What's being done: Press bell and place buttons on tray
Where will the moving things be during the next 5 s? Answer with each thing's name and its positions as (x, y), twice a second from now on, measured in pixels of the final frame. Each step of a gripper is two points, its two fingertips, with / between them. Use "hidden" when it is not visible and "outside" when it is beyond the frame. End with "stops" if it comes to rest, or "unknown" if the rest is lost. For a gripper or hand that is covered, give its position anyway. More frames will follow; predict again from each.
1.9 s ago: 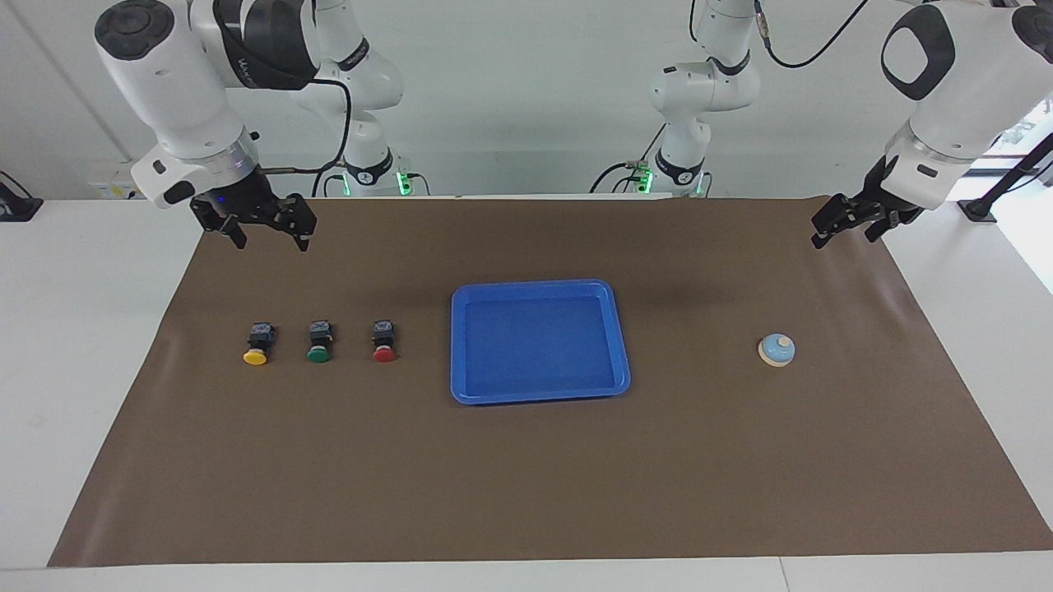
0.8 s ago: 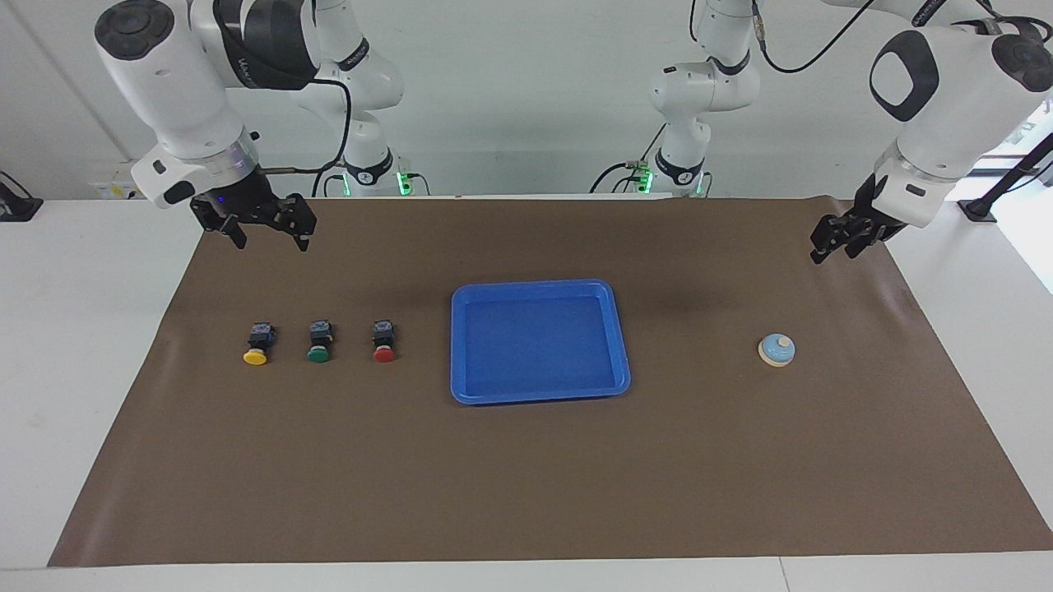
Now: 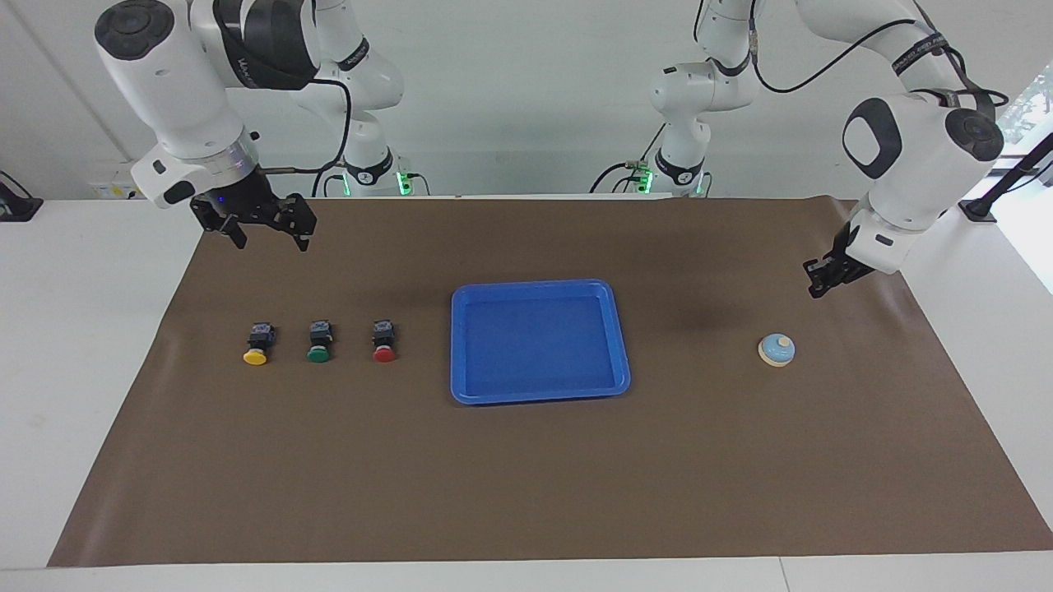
robot's left gripper: (818, 309)/(818, 309) (808, 333)/(809, 333) (793, 337)/(793, 337) (816, 314)/(816, 314) (820, 276)/(846, 272) (814, 251)/(861, 244) (808, 242)/(855, 236) (801, 238)/(848, 232) stops
robot's right gripper: (244, 243)/(302, 245) (244, 243)/(302, 245) (244, 243)/(302, 245) (244, 243)/(302, 245) (244, 243)/(302, 245) (218, 239)/(275, 244) (221, 295)/(271, 299) (225, 318)/(272, 320) (231, 324)/(277, 325) (233, 333)/(274, 334) (249, 338)/(268, 338)

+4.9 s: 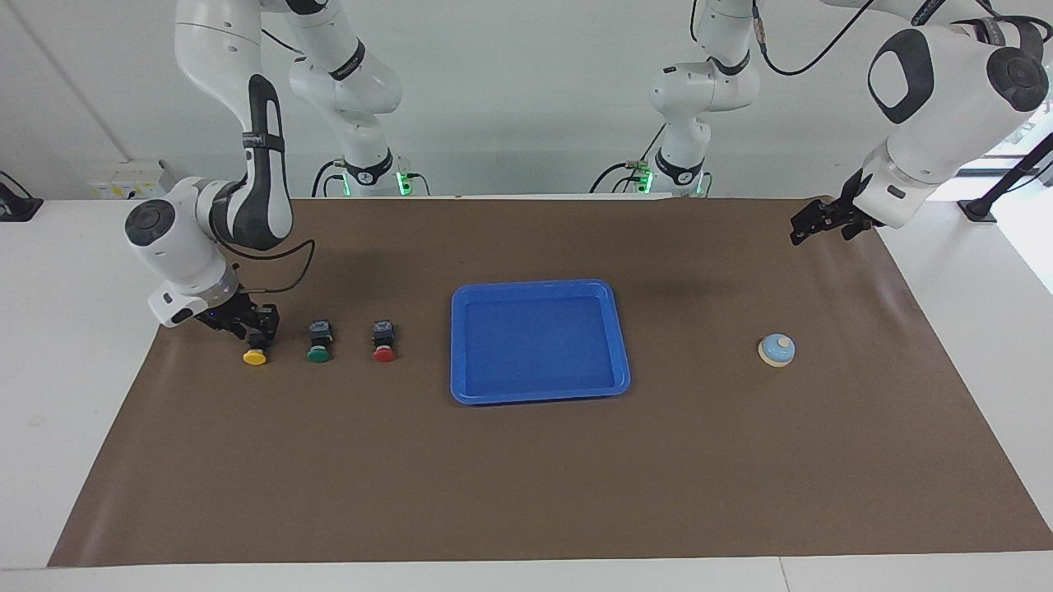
yellow push button: (258, 344) (298, 349) (449, 321) (489, 336) stops
robot's right gripper: (248, 337)/(267, 337) (288, 338)/(309, 338) (442, 312)/(463, 312) (483, 329)/(502, 330) (478, 330)/(497, 331) (457, 324)/(500, 328) (324, 347)/(374, 347) (274, 342)/(321, 338) (291, 339)/(336, 335) (302, 341)/(336, 338) (308, 343)/(328, 340)

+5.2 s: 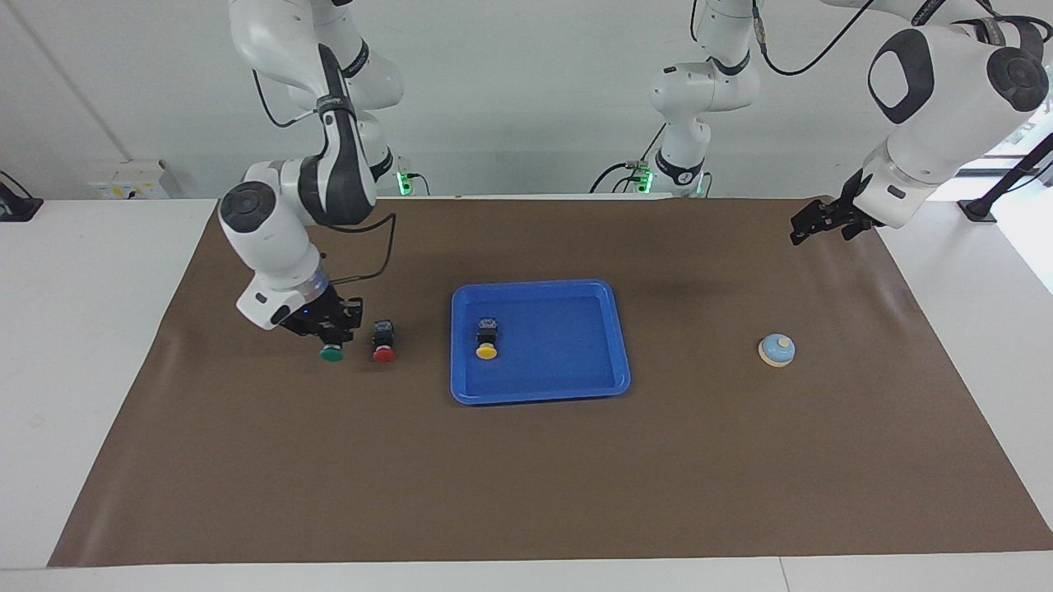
green push button: (332, 339) (473, 321) (500, 324) (523, 333) stops
robot's right gripper: (327, 339)/(348, 337) (468, 320)/(488, 318) (513, 333)/(533, 331) (517, 333)/(537, 332) (516, 334)/(537, 333) (499, 325)/(544, 324) (408, 347)/(456, 344) (361, 352)/(407, 346) (362, 339)/(406, 332) (366, 339)/(404, 333) (376, 346)/(396, 343)

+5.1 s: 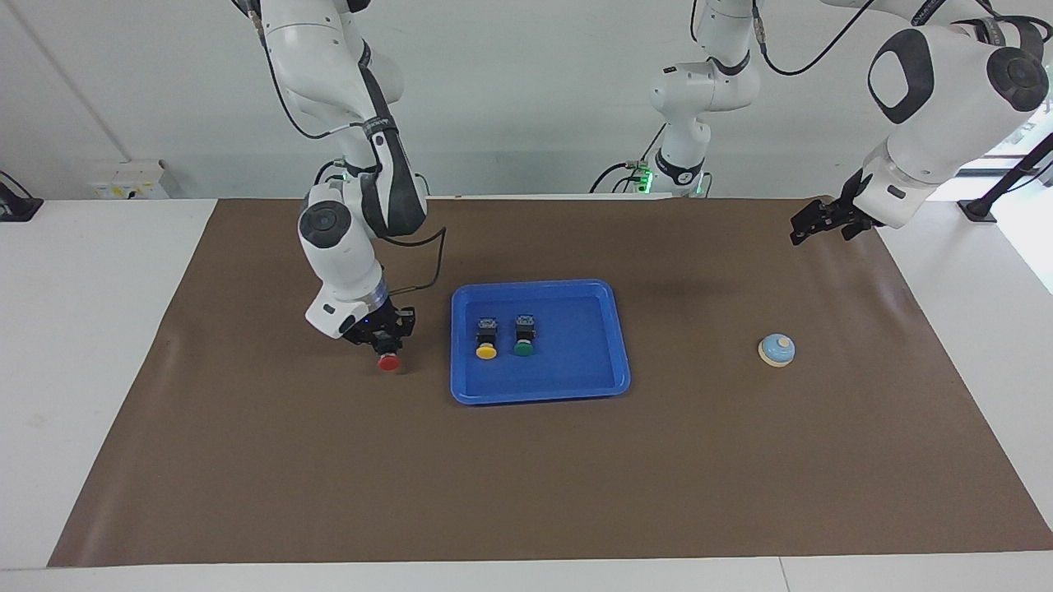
red push button: (387, 349) (472, 325) (561, 323) (575, 326) (568, 337) stops
robot's right gripper: (378, 348)/(398, 345) (475, 319)/(496, 315) (552, 321)/(572, 319) (566, 324)/(585, 323) (556, 333)/(579, 332) (532, 322)/(578, 320) (396, 308)/(450, 302) (302, 275)/(358, 268) (258, 269)/(316, 263) (244, 246)/(302, 241) (242, 243)/(301, 238)

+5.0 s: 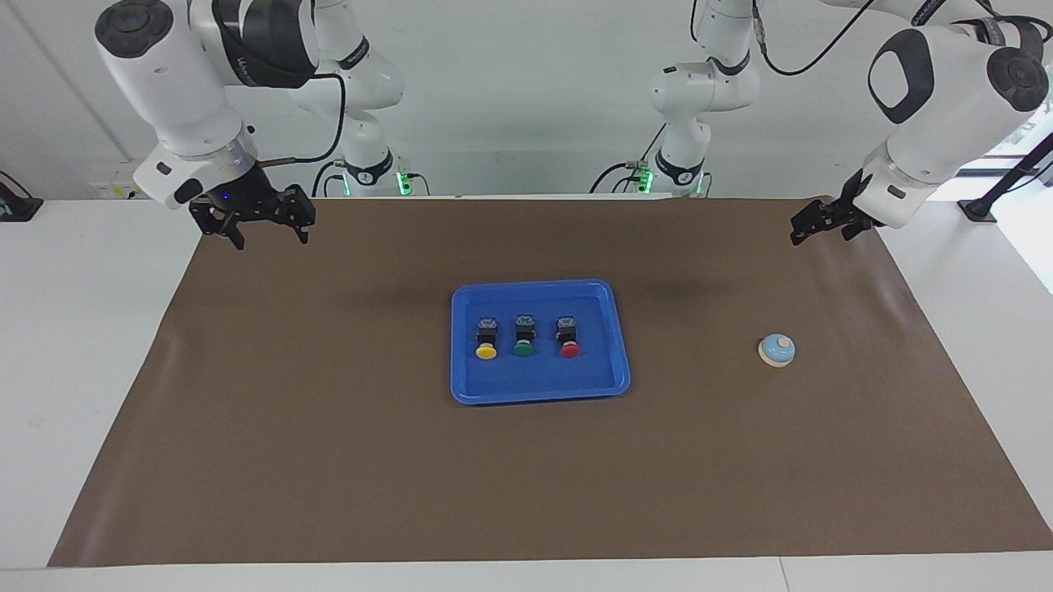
robot's left gripper: (801, 237)/(848, 231) (812, 251)/(855, 242) (821, 279)/(827, 278) (798, 326)/(798, 326) (792, 340)/(792, 340) (801, 328)/(801, 328) (813, 283)/(840, 277) (800, 243)/(845, 235) stops

